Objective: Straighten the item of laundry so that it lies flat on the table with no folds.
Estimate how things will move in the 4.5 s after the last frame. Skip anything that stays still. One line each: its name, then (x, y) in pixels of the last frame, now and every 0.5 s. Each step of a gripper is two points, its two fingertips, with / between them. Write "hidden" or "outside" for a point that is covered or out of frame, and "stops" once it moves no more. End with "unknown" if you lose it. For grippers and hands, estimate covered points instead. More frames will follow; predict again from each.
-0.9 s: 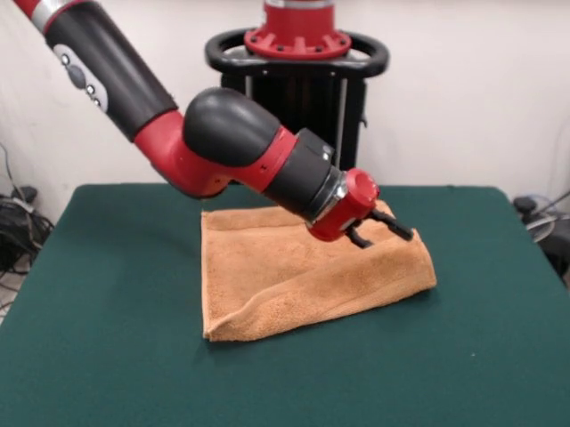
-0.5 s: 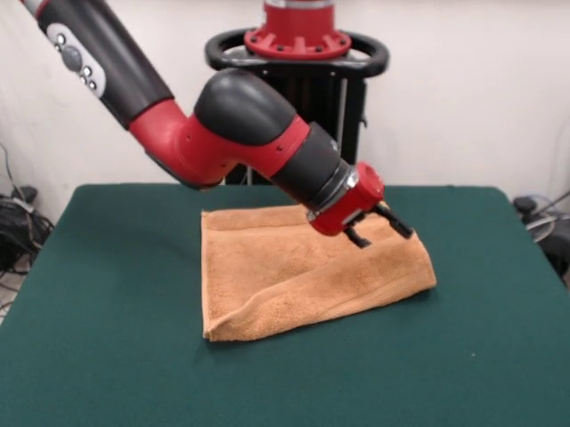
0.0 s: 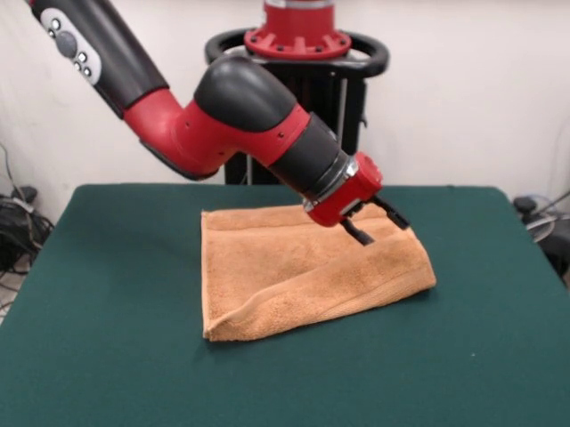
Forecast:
orange towel: (306, 267) (306, 267) (306, 267) (306, 267) (306, 267) (307, 267) (314, 276) (317, 285) stops
robot gripper: (370, 243)/(407, 226) (370, 243)/(408, 226) (378, 239)/(417, 225) (388, 235)/(429, 222) (389, 240)/(433, 226) (382, 253)/(431, 239) (377, 282)/(418, 260) (364, 297)/(406, 273) (352, 259)/(395, 236) (345, 230)/(389, 207)

